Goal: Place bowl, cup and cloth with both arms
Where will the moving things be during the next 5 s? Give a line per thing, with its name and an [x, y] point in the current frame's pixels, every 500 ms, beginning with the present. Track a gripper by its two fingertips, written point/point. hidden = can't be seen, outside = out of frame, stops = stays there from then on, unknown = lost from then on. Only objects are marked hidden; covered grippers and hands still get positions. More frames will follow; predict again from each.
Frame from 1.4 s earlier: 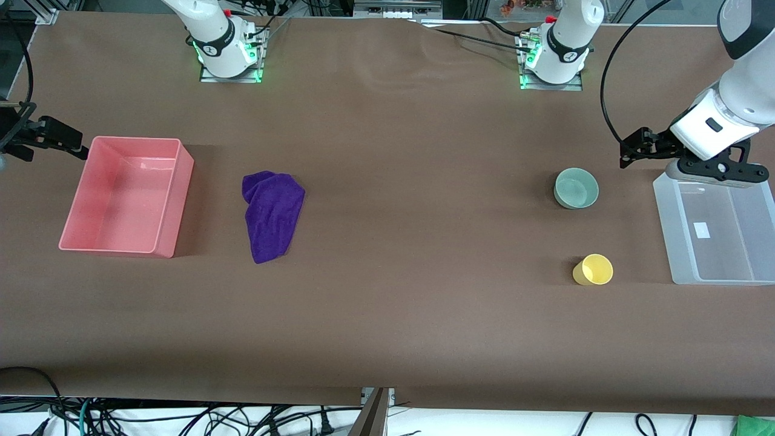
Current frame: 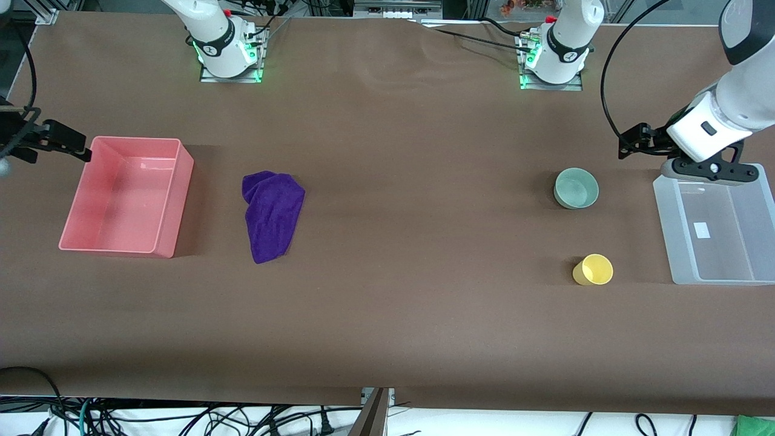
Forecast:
purple cloth: [272, 214] [272, 214] [272, 214] [272, 214] [272, 214] [271, 214] [249, 209] [166, 191] [122, 185] [136, 191] [143, 194]
green bowl: [576, 188] [576, 188] [576, 188] [574, 188] [571, 188] [605, 180] [682, 182] [707, 205] [703, 221] [704, 222] hidden
robot's left gripper: [621, 154]/[666, 160] [604, 158]/[641, 172] [596, 187]/[623, 210] [577, 191]/[602, 212] [576, 198]/[584, 205] [604, 200]/[605, 201] [709, 191]/[710, 192] [720, 231]/[721, 231] [719, 231]/[732, 243] [718, 226]/[747, 254] [637, 245]/[670, 264]
robot's right gripper: [39, 159]/[89, 158] [78, 177]/[123, 175] [148, 193]/[188, 194] [207, 209]/[241, 213] [244, 214]/[275, 219] [258, 215]/[278, 218] [254, 212]/[255, 212] [150, 188]/[152, 188] [100, 186]/[102, 186] [129, 186]/[131, 186] [92, 203]/[119, 198]

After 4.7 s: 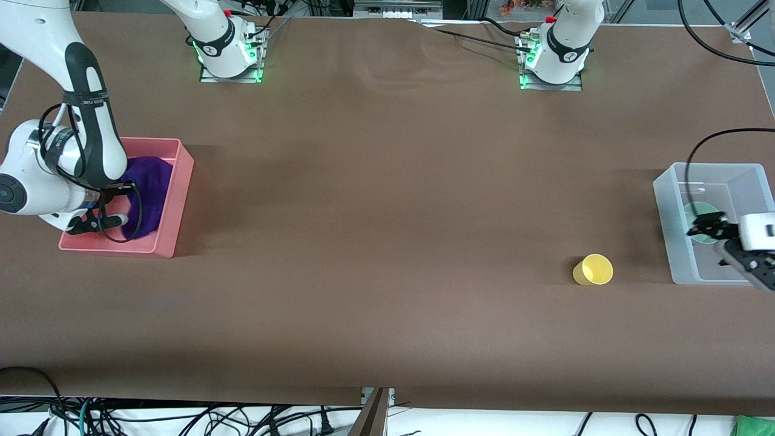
yellow cup: [593, 270] [591, 268] [590, 266] [592, 263] [666, 217] [717, 208] [709, 219] [707, 222] hidden [711, 222] [711, 222]
robot's left gripper: [690, 233]/[721, 259] [609, 249]/[640, 264] [595, 264]/[609, 270] [605, 265]/[606, 266] [688, 221]/[689, 221] [736, 215]/[737, 216] [723, 223]/[734, 231] [708, 210]/[741, 236] [647, 191]/[685, 214] [604, 178]/[647, 192] [621, 170]/[667, 176]
robot's right gripper: [125, 190]/[135, 189] [68, 204]/[107, 194] [26, 191]/[78, 175] [45, 182]/[97, 170] [68, 168]/[117, 164] stops

